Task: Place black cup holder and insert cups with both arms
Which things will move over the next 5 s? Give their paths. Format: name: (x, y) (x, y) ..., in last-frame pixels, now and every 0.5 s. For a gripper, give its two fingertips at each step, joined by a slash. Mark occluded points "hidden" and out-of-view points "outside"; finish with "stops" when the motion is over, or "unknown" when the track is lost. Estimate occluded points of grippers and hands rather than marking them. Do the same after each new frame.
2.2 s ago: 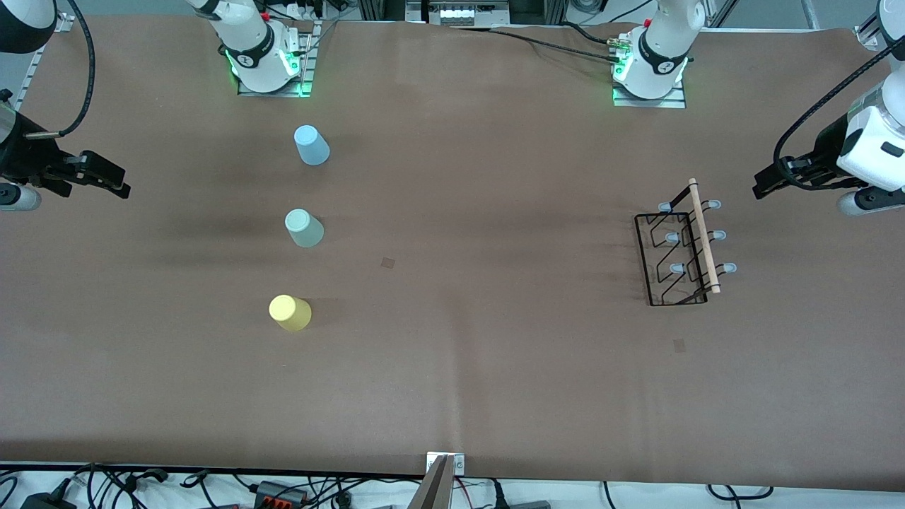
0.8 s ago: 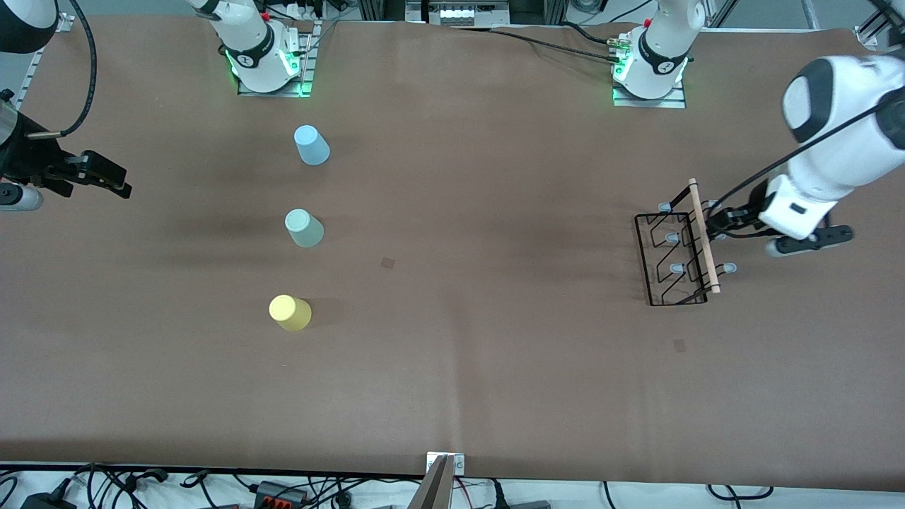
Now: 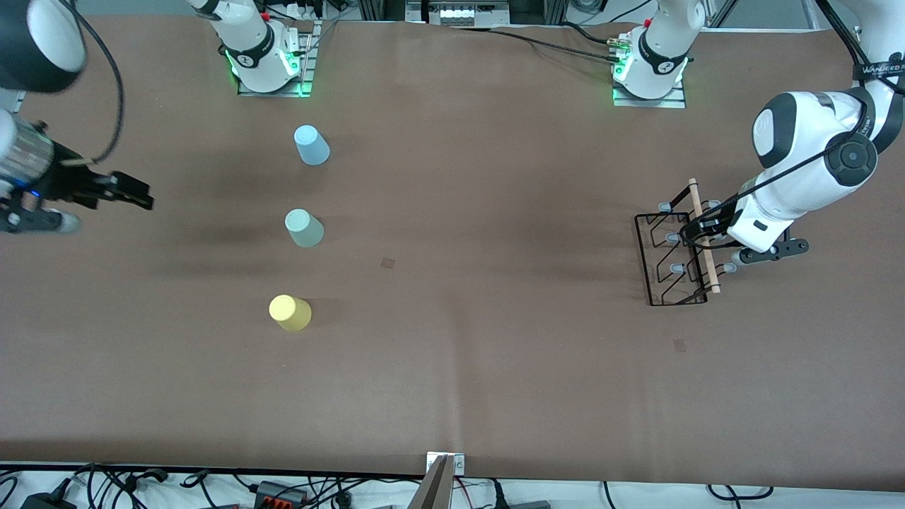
black wire cup holder with wooden handle: (683, 250) (682, 250) (657, 247) (593, 235) (519, 219) (497, 218) (476, 217) (460, 216) stops
pale green cup: (304, 228) (304, 228) (304, 228) (304, 228) (304, 228) (304, 228) (304, 228) (313, 225) (350, 214) (415, 179) (425, 177)
robot's left gripper: (688, 238)/(721, 232) (695, 236)/(705, 234) (674, 232)/(681, 232) (603, 216)/(611, 216) (512, 200)/(519, 201) (460, 202)/(467, 202) (452, 201)/(460, 201) (455, 211)/(488, 208) (519, 241)/(564, 235) (591, 260)/(640, 262) (684, 249)/(737, 245)
robot's right gripper: (97, 203)/(148, 204) (172, 231)/(218, 230) (239, 238)/(282, 236) (265, 228)/(304, 229) (276, 219)/(313, 222) (280, 219)/(316, 223) (285, 219)/(312, 222) (283, 220)/(309, 222) (330, 199)/(360, 199) (392, 163)/(421, 161) (404, 159)/(432, 157)

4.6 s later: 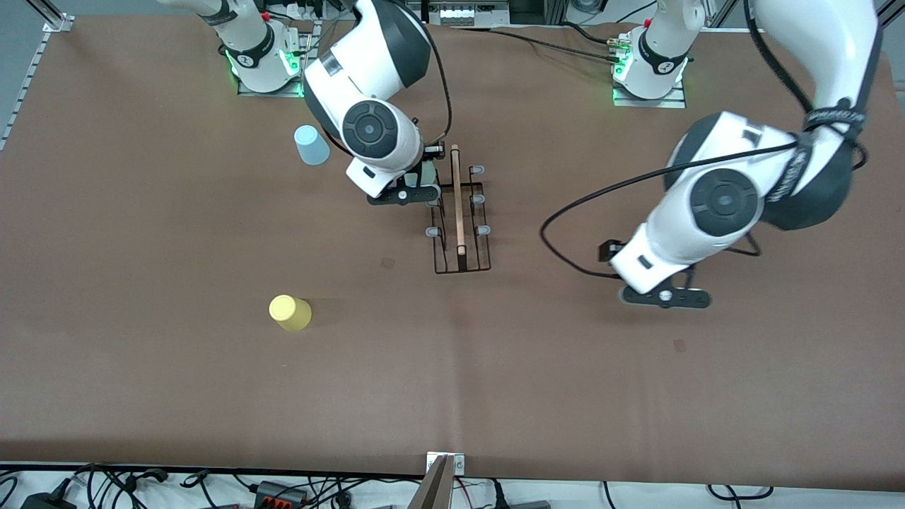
yellow cup: (290, 312) (290, 312) (290, 312) (290, 312) (290, 312) (290, 312) (290, 312) (290, 312) (313, 303) (344, 288) (413, 246)
robot's left gripper: (613, 260)/(662, 263) (718, 240)/(773, 231) (756, 217)/(811, 206) (761, 204)/(813, 195) stops
robot's right gripper: (398, 159)/(427, 157) (406, 159)/(434, 157) (412, 170)/(440, 168) (410, 174)/(449, 175) (319, 235)/(359, 250) (250, 300)/(288, 312) (262, 304)/(299, 314) (261, 307)/(298, 314) (269, 313)/(296, 317) (326, 285)/(356, 286) (394, 239)/(424, 241)

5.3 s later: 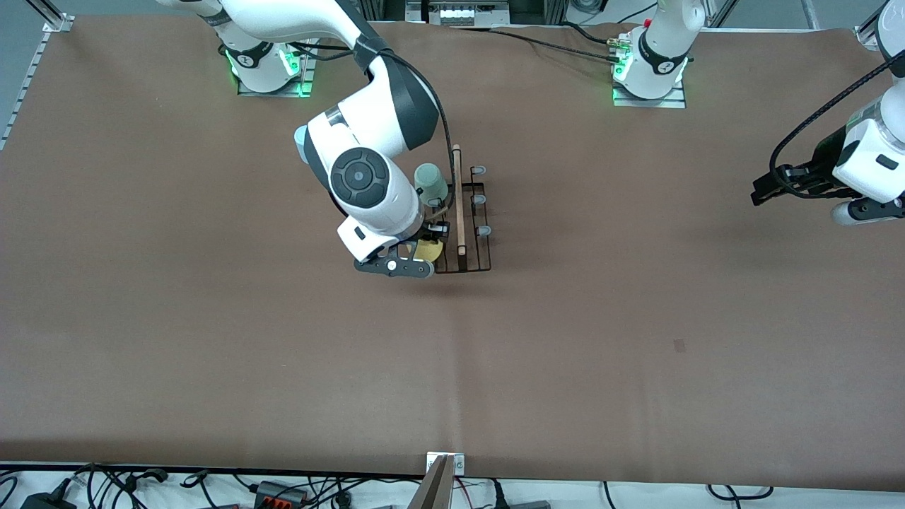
robot's right gripper: (403, 236)/(433, 239) (411, 231)/(440, 234) (411, 232)/(439, 235) (413, 233)/(444, 236) (365, 240)/(411, 248) (240, 259)/(291, 267) (193, 264)/(244, 273) (104, 254)/(158, 261) (46, 237)/(101, 240) (62, 215)/(115, 217) (69, 189)/(122, 191)

